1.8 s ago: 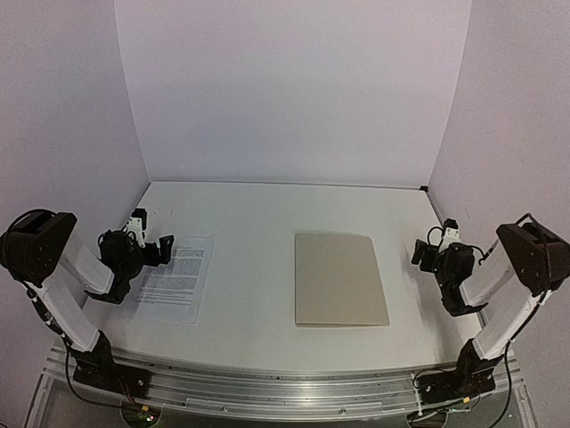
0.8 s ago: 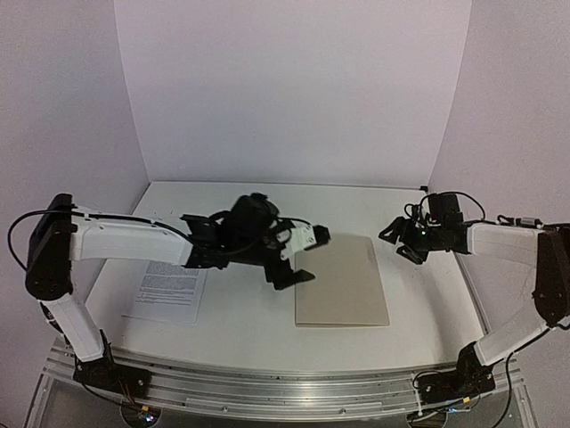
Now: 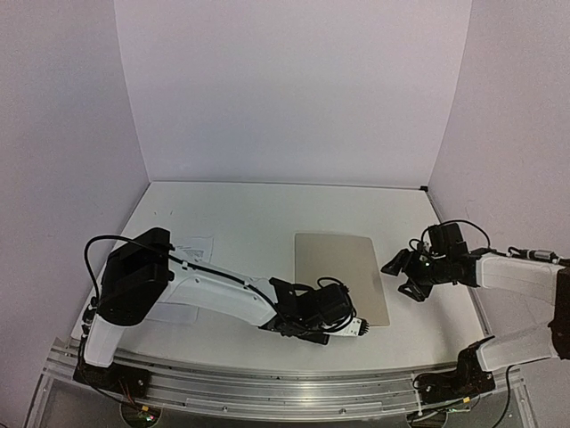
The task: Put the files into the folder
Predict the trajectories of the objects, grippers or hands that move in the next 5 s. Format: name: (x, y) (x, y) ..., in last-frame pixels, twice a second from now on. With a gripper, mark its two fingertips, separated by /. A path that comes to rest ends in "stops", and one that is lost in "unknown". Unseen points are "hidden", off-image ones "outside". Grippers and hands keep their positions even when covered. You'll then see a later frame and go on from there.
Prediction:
tan folder with metal clip: (339, 278) (339, 278) (339, 275) (342, 270) (345, 266) (377, 257) (362, 262) (335, 273) (325, 276) (324, 276) (320, 277)
robot's left gripper: (329, 303)/(323, 330) (331, 303)/(326, 326) (325, 315)/(324, 318) (335, 284)/(335, 285) (336, 286)/(336, 286) (334, 276)/(332, 314) (256, 230)/(271, 246) (214, 234)/(233, 234) (211, 225)/(231, 227) (194, 228)/(216, 229) (152, 237)/(176, 237)
robot's right gripper: (383, 269)/(399, 288) (383, 269)/(399, 289) (384, 265)/(398, 286) (379, 262)/(397, 285) (378, 272)/(381, 278) (387, 240)/(387, 240) (342, 237)/(343, 237) (261, 273)/(289, 271) (234, 264)/(270, 257) (332, 252)/(364, 256) (320, 271)/(342, 274)

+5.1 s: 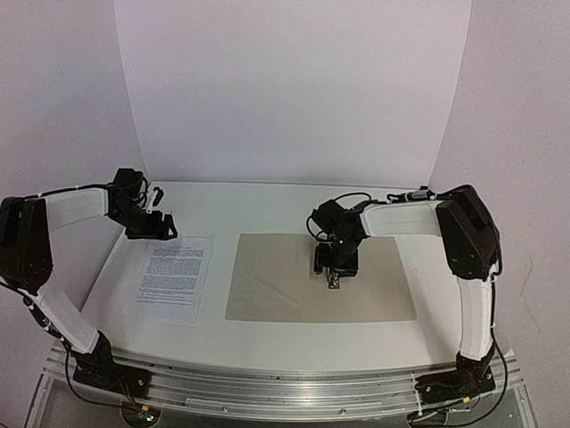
white printed sheet: (171, 278) (171, 278) (171, 278) (171, 278) (171, 278) (168, 278) (167, 277) (167, 277) (167, 261) (226, 254) (296, 247)
robot's left gripper: (151, 235)/(175, 236) (146, 240)/(172, 240) (122, 259)/(145, 254) (132, 266)/(150, 260) (135, 269)/(152, 261) (135, 268)/(152, 261) (135, 268)/(152, 261) (136, 268)/(153, 261) (125, 236)/(149, 227) (128, 178)/(151, 174) (238, 221)/(250, 242)
robot's right gripper: (318, 272)/(339, 275) (314, 271)/(339, 274) (243, 224)/(268, 229) (203, 271)/(219, 277) (198, 264)/(210, 273) (195, 265)/(201, 272) (193, 266)/(198, 271) (191, 273)/(191, 273) (182, 249)/(182, 249) (233, 192)/(233, 192) (327, 236)/(327, 236)

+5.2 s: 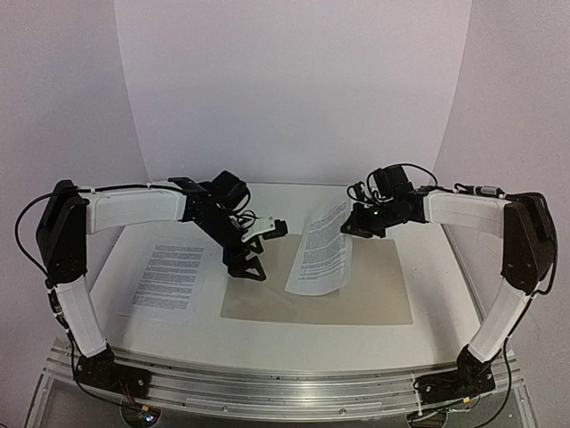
white printed sheet: (323, 244) (329, 254) (328, 262) (328, 261) (328, 261) (318, 263) (304, 267) (286, 270) (276, 272) stops
robot's left gripper: (261, 252)/(263, 278) (271, 283)/(262, 310) (273, 287)/(265, 310) (273, 295)/(267, 306) (270, 300)/(270, 301) stops
robot's right gripper: (342, 230)/(342, 230) (348, 236)/(348, 236) (346, 247)/(346, 247) (348, 245)/(348, 245) (347, 247)/(347, 247) (340, 255)/(340, 255) (325, 255)/(325, 255) (308, 255)/(308, 255) (295, 260)/(295, 260) (304, 265)/(306, 266) (295, 262)/(295, 263)

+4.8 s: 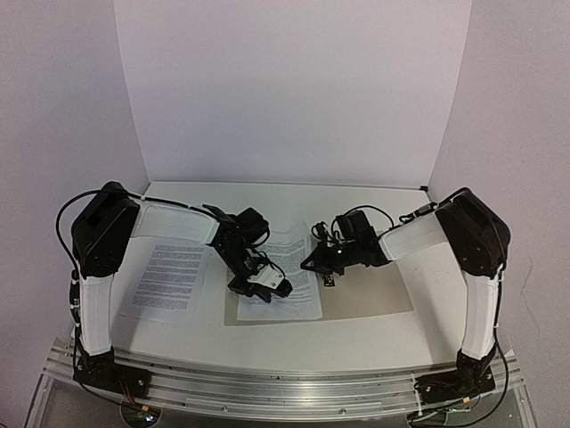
white printed sheet: (279, 273) (275, 270) (269, 272) (275, 273) (274, 274) (271, 274) stops
robot's right gripper: (302, 266)/(302, 266) (292, 262)/(293, 262) (284, 262)/(284, 262) (292, 265)/(299, 268) (296, 268)/(297, 268) (287, 267)/(287, 267) (286, 270)/(286, 270) (285, 265)/(296, 268) (294, 256)/(312, 259) (296, 255)/(313, 257) (287, 253)/(304, 256)

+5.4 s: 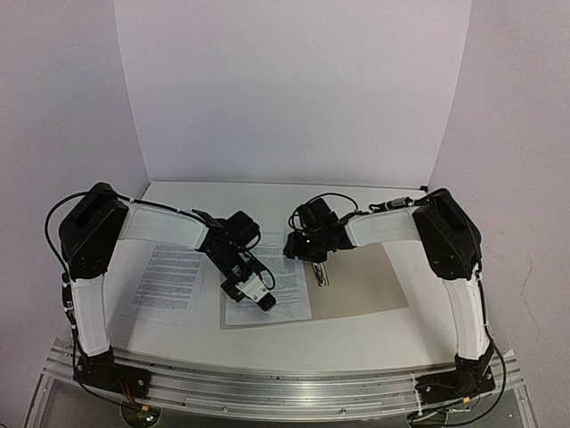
robot's left gripper: (264, 303)/(264, 303) (263, 303)/(262, 304) (261, 303)/(260, 303) (268, 288)/(254, 302) (253, 211)/(258, 227) (220, 235)/(233, 233) (223, 243)/(230, 241) (226, 243)/(230, 242) (224, 243)/(229, 242) (210, 258)/(217, 256) (213, 284)/(222, 282)
robot's right gripper: (284, 253)/(301, 255) (278, 252)/(294, 255) (288, 251)/(305, 252) (296, 250)/(315, 250) (301, 244)/(313, 245) (299, 246)/(310, 247) (299, 249)/(303, 249) (297, 250)/(299, 250) (294, 248)/(301, 250) (290, 253)/(304, 256) (284, 288)/(304, 293)

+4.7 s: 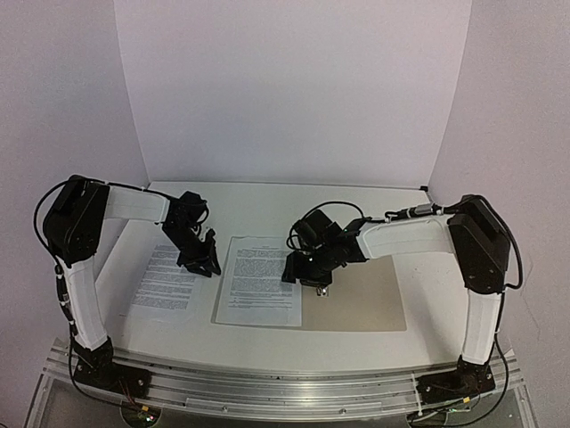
robot's left gripper: (210, 275)/(219, 273) (216, 290)/(225, 287) (218, 291)/(227, 288) (219, 291)/(227, 288) (219, 291)/(227, 288) (219, 291)/(227, 288) (219, 288)/(226, 286) (219, 281)/(227, 279) (225, 265)/(236, 265) (293, 221)/(303, 227) (302, 248)/(310, 248)
robot's right gripper: (284, 278)/(303, 281) (285, 293)/(305, 297) (276, 296)/(296, 300) (284, 299)/(304, 304) (290, 309)/(298, 311) (291, 309)/(302, 311) (288, 286)/(294, 287) (293, 298)/(293, 298) (311, 267)/(317, 268) (361, 278)/(374, 284) (335, 273)/(342, 276)

